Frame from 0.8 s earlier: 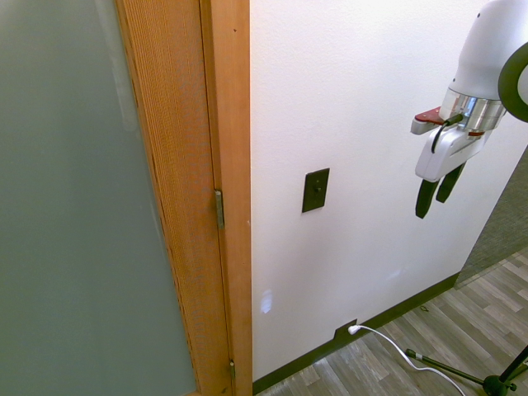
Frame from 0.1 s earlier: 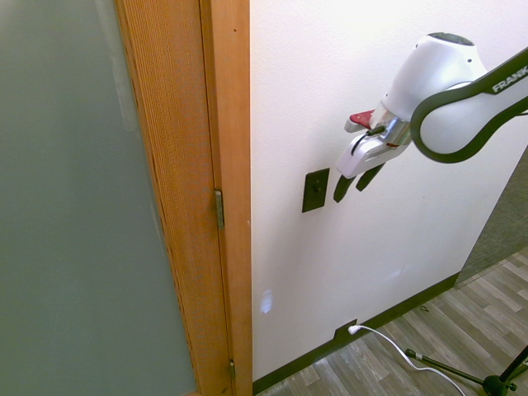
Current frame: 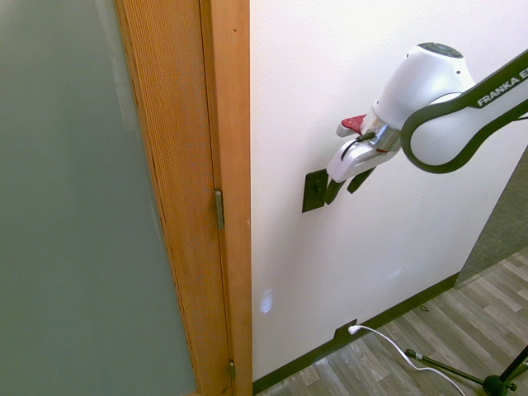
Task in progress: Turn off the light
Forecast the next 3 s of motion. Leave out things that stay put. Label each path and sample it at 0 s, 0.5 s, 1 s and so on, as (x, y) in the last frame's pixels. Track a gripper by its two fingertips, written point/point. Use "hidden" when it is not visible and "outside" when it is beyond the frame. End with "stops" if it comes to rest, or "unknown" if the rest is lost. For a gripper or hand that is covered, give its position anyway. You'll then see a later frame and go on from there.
robot gripper: (328, 204)/(350, 192) (316, 197)/(339, 189) (314, 191)/(326, 187) (316, 192)/(323, 190) (317, 193)/(320, 193) (317, 198)/(321, 197) (317, 199)/(320, 198)

